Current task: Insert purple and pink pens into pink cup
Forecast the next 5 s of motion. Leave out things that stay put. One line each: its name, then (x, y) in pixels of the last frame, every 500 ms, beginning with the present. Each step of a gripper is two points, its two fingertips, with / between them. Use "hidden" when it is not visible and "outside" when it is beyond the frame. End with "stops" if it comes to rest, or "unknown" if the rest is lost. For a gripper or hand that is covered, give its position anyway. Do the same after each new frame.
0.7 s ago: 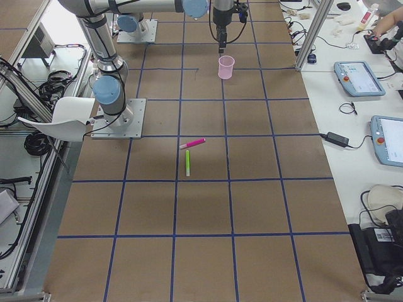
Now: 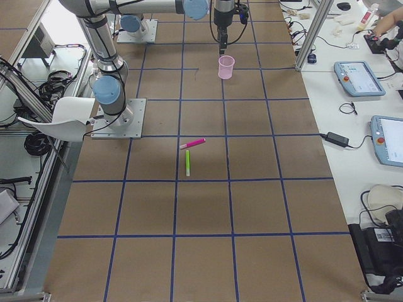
pink pen: (193, 143) (193, 143) (193, 143) (193, 143) (193, 143) (193, 143) (197, 138) (206, 128) (215, 118) (220, 95) (225, 72)
right gripper: (222, 54)/(222, 51) (223, 82)/(224, 78) (223, 110)/(225, 106) (217, 126)/(218, 122) (209, 140)/(208, 135) (204, 145)/(203, 140) (208, 139)/(207, 134) (217, 127)/(216, 124) (226, 115)/(225, 113) (229, 91)/(228, 89) (233, 67)/(232, 65)

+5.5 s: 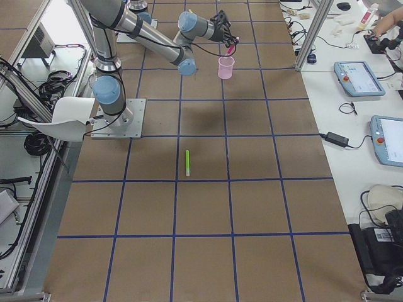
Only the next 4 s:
pink pen: (230, 50) (229, 56) (228, 63) (227, 65) stops
purple pen: hidden hidden (224, 11) hidden hidden hidden (224, 63) (224, 64) (225, 66)
right gripper: (236, 43)/(235, 41) (237, 49)/(235, 46) (237, 55)/(236, 52) (247, 66)/(246, 63) (255, 77)/(254, 74) (244, 77)/(243, 74) (235, 76)/(235, 72) (233, 69)/(233, 65) (231, 62)/(231, 58)
left gripper: outside outside (216, 8)/(219, 6) (216, 19)/(219, 18) (215, 31)/(219, 31) outside outside outside outside

